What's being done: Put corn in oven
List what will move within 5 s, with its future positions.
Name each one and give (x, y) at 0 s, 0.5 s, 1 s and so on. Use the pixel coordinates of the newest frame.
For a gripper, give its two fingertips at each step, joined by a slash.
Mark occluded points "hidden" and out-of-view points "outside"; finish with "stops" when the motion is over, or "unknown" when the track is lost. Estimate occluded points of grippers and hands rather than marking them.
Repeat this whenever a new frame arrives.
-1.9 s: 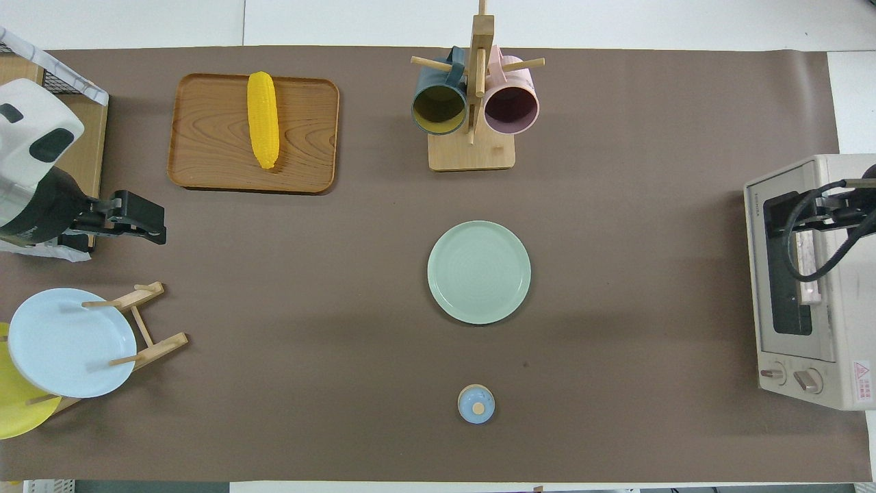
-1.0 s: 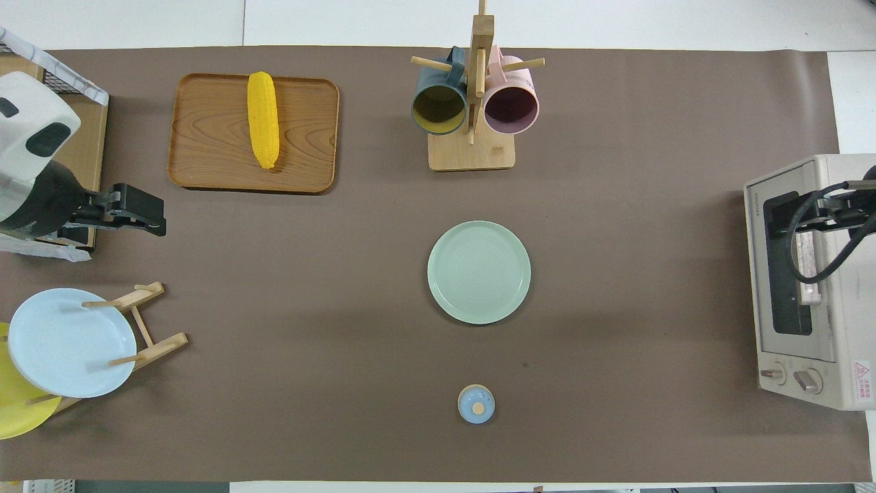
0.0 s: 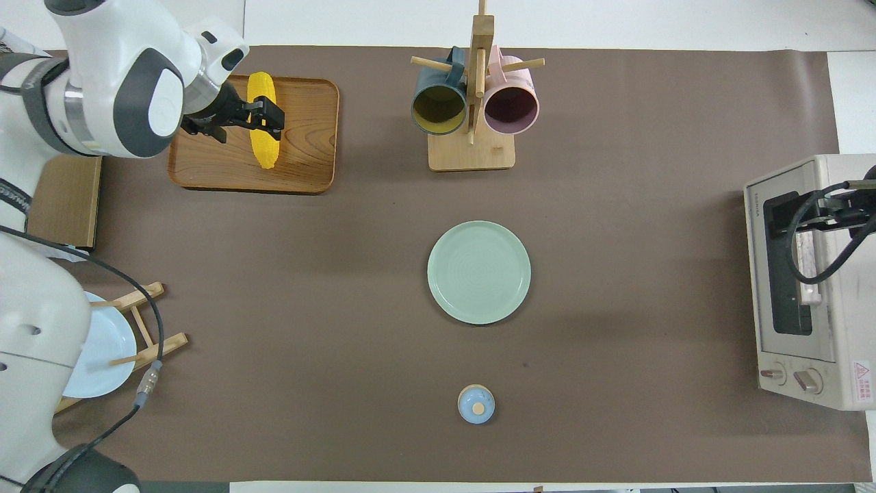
yellow corn cob: (263, 120) (263, 120) (263, 120) (263, 120) (261, 115) (252, 130) (375, 236) (459, 290) (479, 278) stops
oven door with glass window: (790, 260) (790, 260) (790, 260) (790, 260) (790, 260) (789, 260) (778, 261) (754, 263) (720, 266) (714, 267) (710, 268)
robot's left gripper: (272, 130)/(222, 133) (279, 125)/(232, 121) (283, 125)/(238, 122) (280, 126)/(242, 123) (272, 122)/(246, 120) (284, 171)/(251, 173) (418, 274)/(385, 278) (485, 295)/(455, 299) (495, 278)/(467, 283) (494, 276)/(464, 281) (458, 246)/(405, 256)
robot's right gripper: (853, 227)/(777, 228) (853, 226)/(778, 227) (846, 225)/(775, 227) (790, 232)/(780, 233) (806, 251)/(805, 251) (808, 257)/(807, 257) (799, 256)/(798, 256) (725, 253)/(724, 253) (668, 248)/(667, 248) (647, 247)/(646, 247) (620, 234)/(612, 234)

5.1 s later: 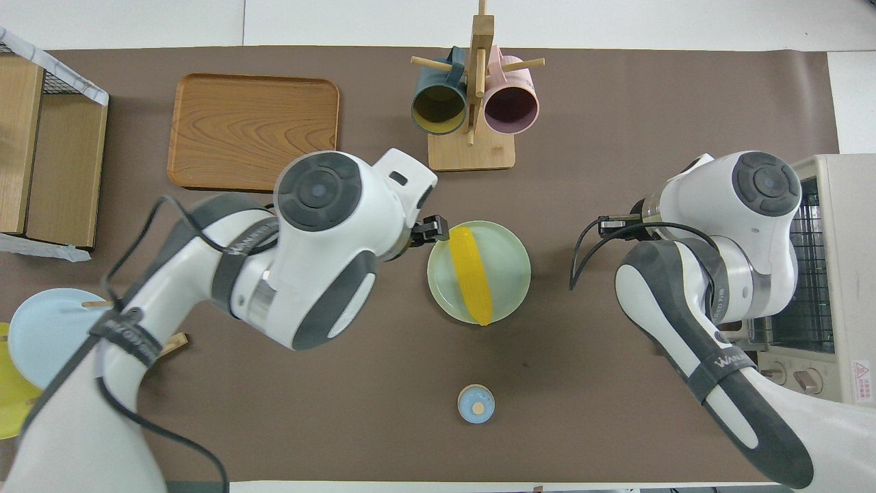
yellow corn cob: (471, 275) (471, 275) (471, 275) (471, 275) (482, 280) (509, 293) hidden (742, 261) (793, 272) (806, 275) hidden
light green plate: (479, 273) (479, 273) (479, 273) (479, 273) (484, 276) (495, 285) hidden (743, 261) (789, 272) (802, 275) hidden
robot's left gripper: (428, 234)/(373, 245) (279, 222)/(215, 231) (205, 256)/(135, 264) (182, 253)/(107, 261) (185, 243)/(109, 251) (183, 243)/(109, 249) (184, 244)/(109, 250) (184, 244)/(108, 249) (173, 241)/(96, 244) stops
robot's right gripper: (625, 233)/(607, 233) (544, 237)/(507, 235) (432, 277)/(398, 275) (436, 283)/(414, 282) (442, 289)/(424, 289) (464, 276)/(462, 276) (606, 233)/(605, 233) (688, 253)/(686, 253) (727, 268)/(725, 268) (732, 270)/(730, 270) (740, 274)/(738, 274)

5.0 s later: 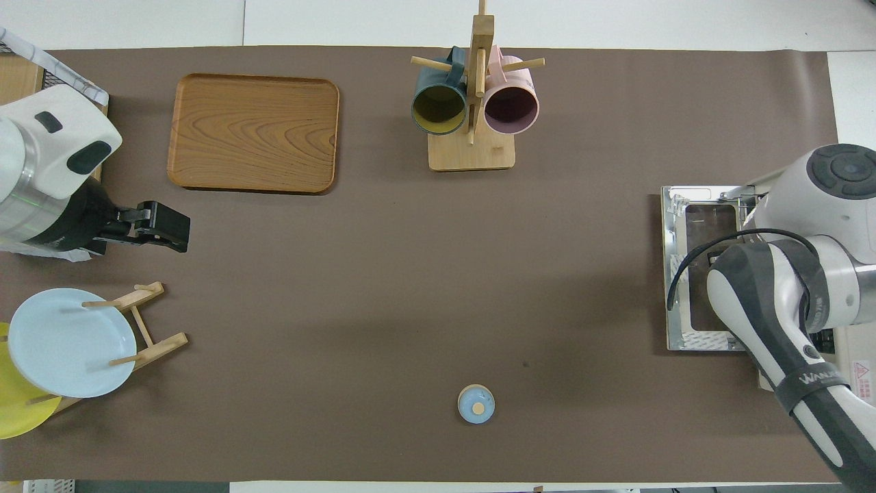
light green plate: hidden hidden (784, 274) (784, 274) (784, 274) (784, 274) (785, 274) (793, 273) hidden (827, 271) (827, 271)
oven door with glass window: (710, 268) (710, 268) (710, 268) (710, 268) (710, 268) (710, 268) (711, 268) (724, 266) (779, 261) (790, 260) (790, 260)
robot's right gripper: (740, 274)/(738, 274) (749, 268)/(732, 269) (730, 246)/(708, 249) (652, 241)/(651, 241) (623, 250)/(622, 250) (637, 260)/(637, 260) (658, 264)/(657, 264) (679, 261)/(678, 261) (803, 255)/(802, 255) (822, 257)/(821, 257) (840, 247)/(809, 248)

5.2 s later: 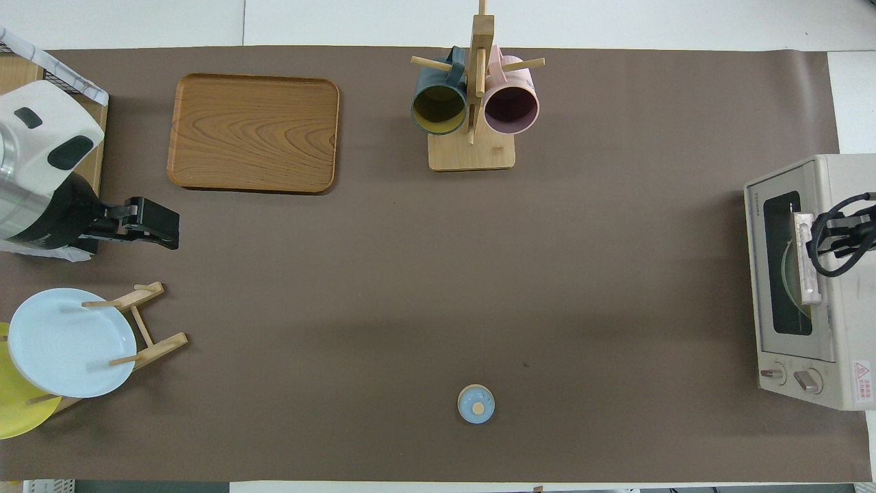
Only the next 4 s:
robot's right gripper: (850, 245)/(799, 247) (865, 240)/(791, 243) (855, 234)/(783, 238) (866, 227)/(793, 230) (869, 221)/(795, 224) (869, 220)/(795, 223) (868, 218)/(794, 221) stops

